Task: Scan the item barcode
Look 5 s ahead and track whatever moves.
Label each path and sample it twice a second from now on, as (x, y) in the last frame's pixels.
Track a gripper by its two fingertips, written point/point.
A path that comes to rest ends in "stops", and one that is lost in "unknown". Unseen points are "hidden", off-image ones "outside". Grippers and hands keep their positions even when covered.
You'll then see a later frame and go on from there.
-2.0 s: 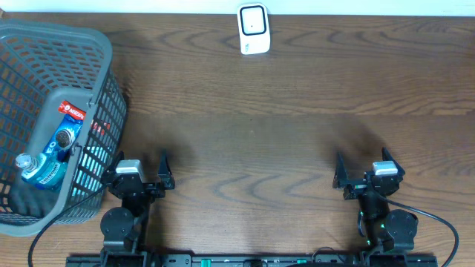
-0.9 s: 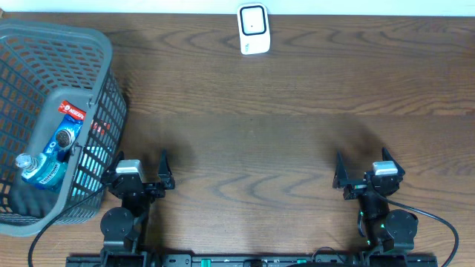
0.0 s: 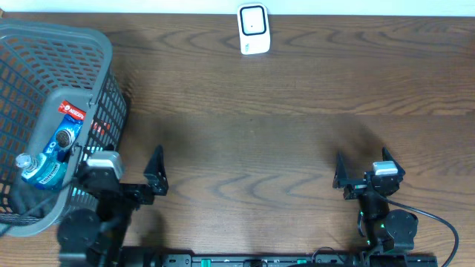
robot's left gripper: (115, 141)/(160, 144) (119, 128)/(166, 136) (24, 118)/(76, 90) (16, 101)/(60, 63) outside (32, 167)/(13, 130) (46, 171)/(30, 138) (58, 185)/(44, 155) (39, 188)/(33, 167) (41, 191)/(33, 167) (36, 185)/(32, 173)

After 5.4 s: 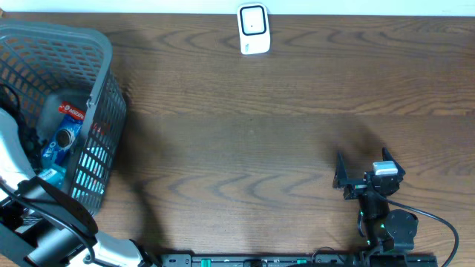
teal mouthwash bottle: (43, 174) (29, 115) (96, 76) (210, 83) (285, 112) (306, 125) (307, 127) (299, 135) (272, 151) (258, 158) (258, 158)
robot's left gripper: (29, 174)/(28, 161) outside (70, 70)/(69, 53) (208, 75)/(217, 64) (285, 105)/(297, 101) (302, 116)/(317, 115) (299, 116)/(313, 116) (279, 115)/(301, 116) (249, 128)/(279, 135) (211, 68)/(254, 73) (9, 125)/(34, 80)

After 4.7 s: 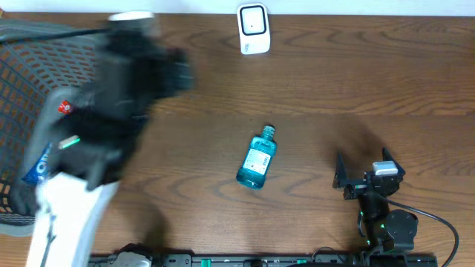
blue Oreo pack: (54, 151) (54, 151) (54, 151) (54, 151) (53, 151) (32, 139) (6, 124) (121, 109) (203, 106) (216, 118) (213, 128)
robot's left gripper: (117, 58)/(165, 46) (21, 144)/(27, 98) (59, 147)/(55, 112) (60, 158)/(55, 127) (61, 164)/(55, 135) (58, 156)/(58, 155) outside (130, 93)/(131, 91) (213, 110)/(215, 110) (218, 123)/(219, 123) (199, 125)/(225, 131)

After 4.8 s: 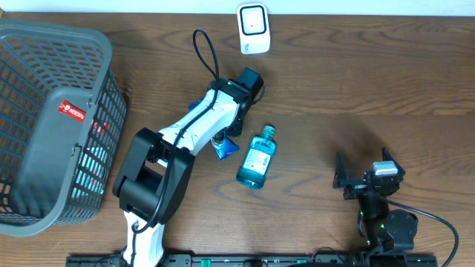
robot's left gripper: (205, 123)/(228, 127) (184, 87)/(224, 90) (11, 134)/(45, 91) (35, 178)/(56, 139) (54, 179)/(82, 148) (68, 185)/(94, 160) (72, 180)/(96, 157) (81, 172)/(91, 163) (33, 144)/(50, 130) (48, 171)/(82, 147) (64, 182)/(95, 158)

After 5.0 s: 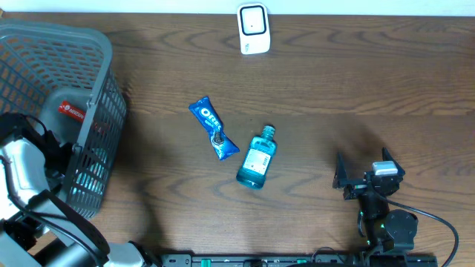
mint green packet: (91, 170) (89, 173) (66, 153) (39, 128) (106, 109) (237, 95) (283, 113) (308, 139) (312, 142) stops
robot's left gripper: (64, 182)/(95, 158) (75, 180)/(99, 161) (85, 174)/(93, 167) (36, 133)/(44, 127) (48, 83)/(56, 79) (235, 84)/(241, 86) (308, 122)/(312, 124) (298, 131)/(319, 140) (261, 79)/(296, 95) (57, 76)/(102, 56) (45, 110)/(78, 85)

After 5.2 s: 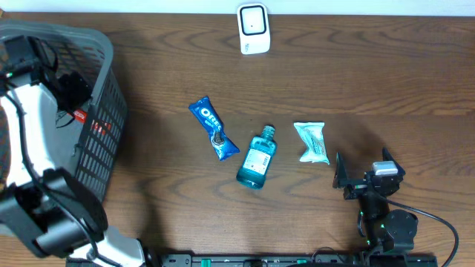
blue Oreo pack: (213, 128) (213, 128) (213, 128) (213, 128) (213, 128) (213, 128) (213, 128) (213, 128) (216, 127) (220, 126) (235, 129)
red Nescafe sachet: (84, 118) (84, 118) (84, 118) (84, 119) (84, 126) (74, 115) (65, 103) (134, 110) (185, 118) (211, 123) (223, 124)
robot's left gripper: (55, 116)/(85, 92) (70, 123)/(95, 99) (71, 126)/(95, 102) (73, 121)/(87, 107) (76, 130)/(77, 130) (46, 115)/(47, 114) (41, 92)/(42, 91) (154, 89)/(156, 89) (195, 118)/(196, 118) (210, 119)/(211, 119) (225, 122)/(226, 122)

